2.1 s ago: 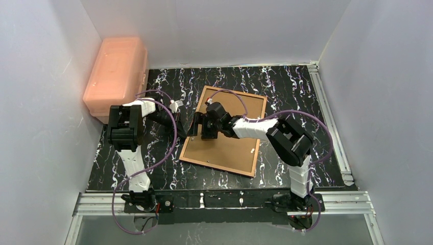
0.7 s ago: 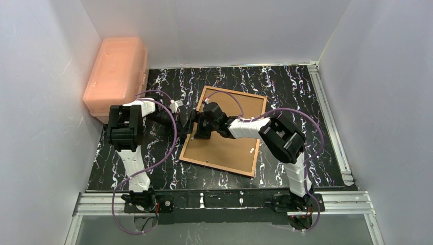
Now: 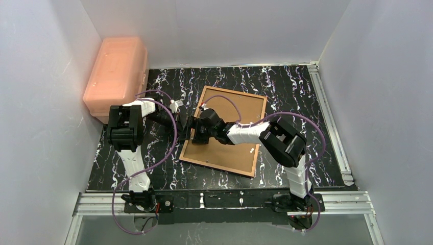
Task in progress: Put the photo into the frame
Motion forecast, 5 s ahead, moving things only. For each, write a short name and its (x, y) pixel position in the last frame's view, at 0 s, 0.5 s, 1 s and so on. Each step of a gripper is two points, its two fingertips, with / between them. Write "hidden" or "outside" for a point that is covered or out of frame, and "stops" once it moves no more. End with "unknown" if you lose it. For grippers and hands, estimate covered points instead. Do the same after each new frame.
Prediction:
robot's left gripper: (187, 138)/(187, 138) (187, 138)/(187, 138) (187, 138)/(187, 138) (187, 139)/(187, 139) (187, 139)/(187, 139) (187, 139)/(187, 139) (187, 139)/(187, 139) (187, 140)/(187, 140) (188, 137)/(188, 137) (192, 118)/(193, 117) (197, 118)/(197, 118)
robot's right gripper: (179, 138)/(192, 141) (181, 138)/(194, 140) (179, 137)/(193, 139) (177, 136)/(190, 138) (180, 132)/(193, 132) (182, 139)/(195, 140) (179, 138)/(192, 139) (177, 137)/(190, 138) (197, 104)/(210, 107) (198, 102)/(212, 104) (198, 105)/(211, 108)

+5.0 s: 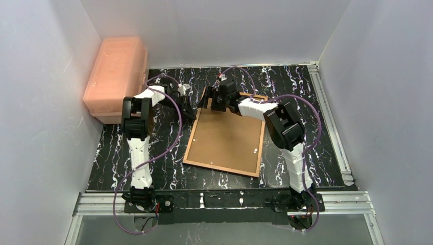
blue picture frame with photo: (229, 130) (233, 133) (236, 135) stops
robot's left gripper: (197, 119)/(197, 119) (201, 139)/(201, 139) (202, 125)/(202, 125) stops
robot's right gripper: (198, 105)/(211, 108) (202, 114)/(214, 117) (198, 114)/(210, 117) (196, 115)/(208, 118) (195, 113)/(206, 117) (194, 112)/(205, 116) (194, 111)/(205, 115) (199, 109)/(210, 114) (196, 113)/(207, 118) stops

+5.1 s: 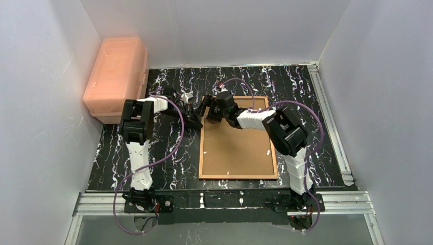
blue picture frame with photo: (237, 135) (237, 135) (237, 135) (237, 135) (237, 135) (237, 135) (237, 135) (233, 133) (217, 122) (211, 109) (210, 106)
robot's left gripper: (202, 126)/(202, 126) (202, 126)/(202, 126) (202, 126)/(202, 126) (188, 125)/(192, 123) (160, 121)/(169, 118) (144, 129)/(160, 126) (138, 130)/(157, 127) (132, 130)/(151, 127) (139, 132)/(157, 128) (145, 130)/(161, 125) (151, 126)/(165, 119)
robot's right gripper: (194, 112)/(206, 116) (194, 112)/(206, 116) (193, 110)/(205, 116) (216, 91)/(232, 94) (195, 135)/(212, 129) (194, 140)/(206, 135) (197, 141)/(205, 138) (198, 139)/(202, 138) (180, 123)/(185, 122) (186, 96)/(190, 97) (189, 92)/(192, 93)

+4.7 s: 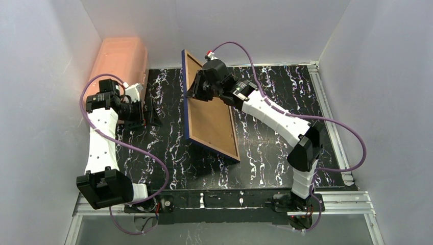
blue picture frame with photo: (210, 108) (210, 106) (210, 104) (212, 103) (215, 102) (219, 101) (221, 100) (232, 99) (236, 103) (229, 113) (221, 123)
robot's left gripper: (146, 130)/(162, 124) (161, 119)/(175, 114) (188, 103)/(200, 102) (192, 101)/(205, 99) (196, 95)/(208, 93) (200, 92)/(212, 90) (202, 88)/(214, 87) (185, 98)/(198, 97) (180, 108)/(194, 107) (179, 110)/(192, 110) (177, 113)/(190, 113)
robot's right gripper: (186, 94)/(189, 95) (195, 86)/(198, 87) (215, 76)/(217, 77) (219, 89)/(234, 96) (214, 74)/(230, 79) (206, 93)/(224, 89) (217, 92)/(225, 90) (237, 91)/(245, 90) (245, 97)/(251, 97) (250, 113)/(255, 114) (243, 127)/(247, 128)

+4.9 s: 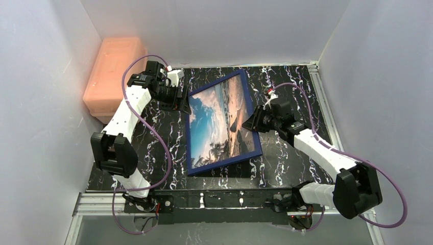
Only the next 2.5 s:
blue picture frame with photo: (221, 122) (219, 127) (218, 131) stops
robot's left gripper: (177, 112)/(191, 113) (176, 115)/(188, 116) (175, 116)/(188, 117) (165, 118)/(181, 120) (161, 131)/(176, 134) (159, 124)/(174, 126)
robot's right gripper: (243, 125)/(248, 126) (241, 131)/(246, 133) (245, 136)/(256, 138) (259, 119)/(276, 122) (284, 120)/(303, 126) (292, 121)/(310, 128)

